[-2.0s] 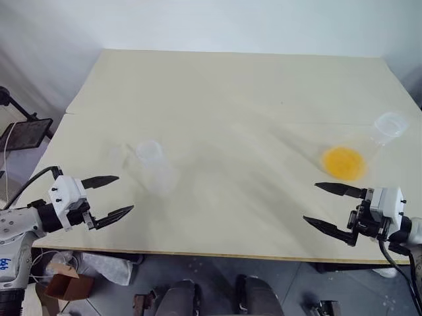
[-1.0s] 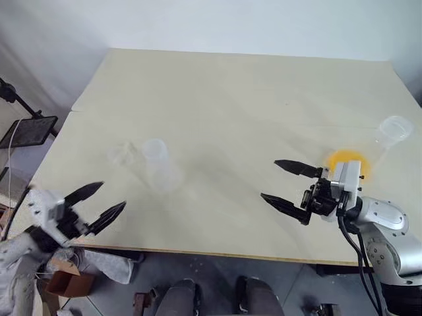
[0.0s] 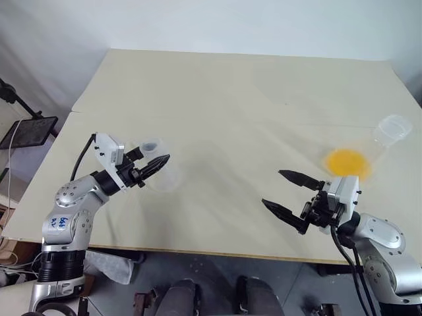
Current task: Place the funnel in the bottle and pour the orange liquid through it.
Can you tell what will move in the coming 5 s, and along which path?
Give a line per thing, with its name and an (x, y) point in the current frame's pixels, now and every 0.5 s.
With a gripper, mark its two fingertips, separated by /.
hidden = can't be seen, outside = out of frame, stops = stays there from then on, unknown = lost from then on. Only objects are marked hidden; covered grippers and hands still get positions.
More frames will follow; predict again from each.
small frosted plastic bottle: (160, 166) (205, 150) (249, 157) stops
clear funnel: (117, 155) (117, 155) (117, 155) (117, 155) (117, 155) (117, 155) (112, 146) (107, 138) (103, 124) (114, 119) (124, 120)
left gripper: (157, 144)/(170, 155) (203, 128)/(216, 144) (256, 137)/(265, 153) (246, 139)/(256, 163) (156, 166)/(177, 182) (31, 215)/(67, 217) (47, 185)/(80, 188) (63, 156)/(93, 159) (76, 127)/(104, 132) (102, 137)/(125, 141) (113, 139)/(135, 144)
right gripper: (278, 171)/(262, 199) (308, 173)/(285, 197) (344, 186)/(310, 205) (330, 177)/(298, 197) (296, 169)/(273, 194) (252, 165)/(241, 198) (255, 164)/(243, 196) (259, 162)/(246, 194) (262, 162)/(247, 192) (264, 163)/(248, 192) (266, 165)/(249, 193)

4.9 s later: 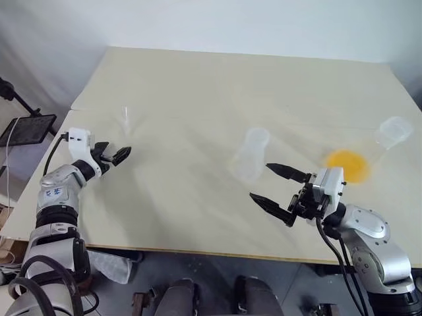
clear funnel: (124, 120) (124, 120) (124, 120) (121, 121) (118, 121) (119, 123) (127, 125) (138, 128) (133, 172) (130, 182) (132, 180)
left gripper: (109, 142)/(131, 147) (129, 126)/(150, 130) (134, 127)/(153, 131) (120, 129)/(142, 132) (116, 124)/(138, 127) (114, 125)/(136, 130) (121, 131)/(134, 135) (133, 137)/(139, 139) (118, 178)/(121, 182) (118, 181)/(122, 198) (105, 178)/(119, 193)

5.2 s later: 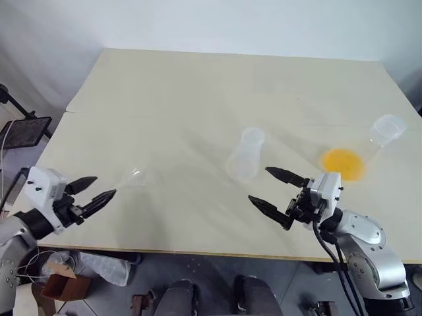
clear funnel: (133, 179) (133, 179) (124, 185) (112, 192) (101, 197) (111, 187) (177, 140) (233, 124) (244, 126) (253, 123) (252, 127)
left gripper: (98, 178)/(117, 190) (116, 172)/(138, 178) (106, 180)/(128, 185) (91, 187)/(114, 193) (80, 194)/(100, 200) (100, 187)/(105, 188) (175, 133)/(178, 139) (234, 121)/(238, 125) (244, 126)/(247, 131) (250, 121)/(255, 128) (246, 117)/(257, 134)
right gripper: (265, 168)/(248, 196) (259, 169)/(244, 197) (257, 169)/(242, 197) (254, 170)/(239, 198) (252, 171)/(238, 199) (259, 171)/(245, 202) (277, 179)/(262, 215) (295, 184)/(275, 213) (294, 182)/(271, 210) (290, 180)/(266, 207) (291, 181)/(265, 207)

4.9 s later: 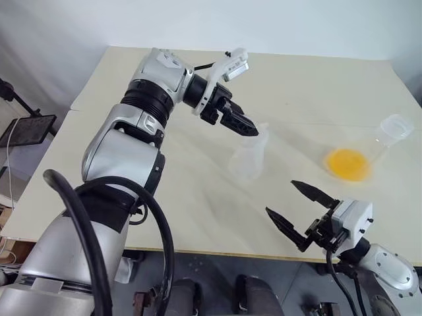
clear funnel: (253, 127) (249, 125) (247, 126) (244, 127) (241, 128) (250, 130) (260, 130) stops
left gripper: (245, 116)/(258, 134) (249, 124)/(252, 130) (245, 122)/(249, 129) (241, 123)/(245, 130) (237, 124)/(241, 130) (249, 123)/(252, 130) (263, 121)/(266, 128) (249, 95)/(254, 112) (210, 113)/(215, 139) (167, 160)/(179, 191) (170, 153)/(185, 183)
right gripper: (291, 181)/(266, 207) (289, 179)/(264, 205) (289, 179)/(263, 205) (289, 179)/(263, 205) (288, 178)/(262, 205) (287, 178)/(261, 204) (286, 178)/(260, 204) (296, 175)/(268, 200) (348, 184)/(318, 199) (421, 201)/(391, 203) (408, 142)/(373, 143)

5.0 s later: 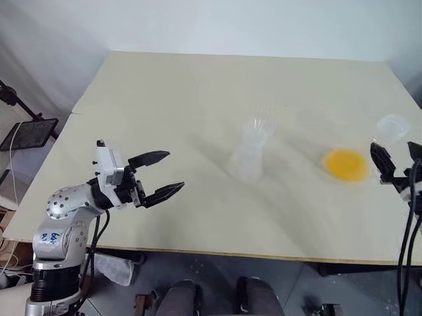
large clear flask with orange liquid: (363, 149) (363, 149) (343, 138) (329, 120) (319, 110) (315, 104) (311, 98) (310, 92) (310, 88) (311, 84) (311, 84)
left gripper: (170, 153)/(185, 183) (175, 153)/(190, 184) (177, 149)/(191, 181) (177, 147)/(191, 178) (177, 146)/(192, 176) (179, 146)/(194, 176) (181, 146)/(196, 176) stops
right gripper: (408, 142)/(373, 143) (398, 128)/(367, 125) (377, 119)/(347, 118) (353, 95)/(322, 107) (324, 90)/(301, 105) (303, 102)/(293, 101) (282, 114)/(286, 98) (272, 117)/(281, 94) (271, 117)/(279, 93) stops

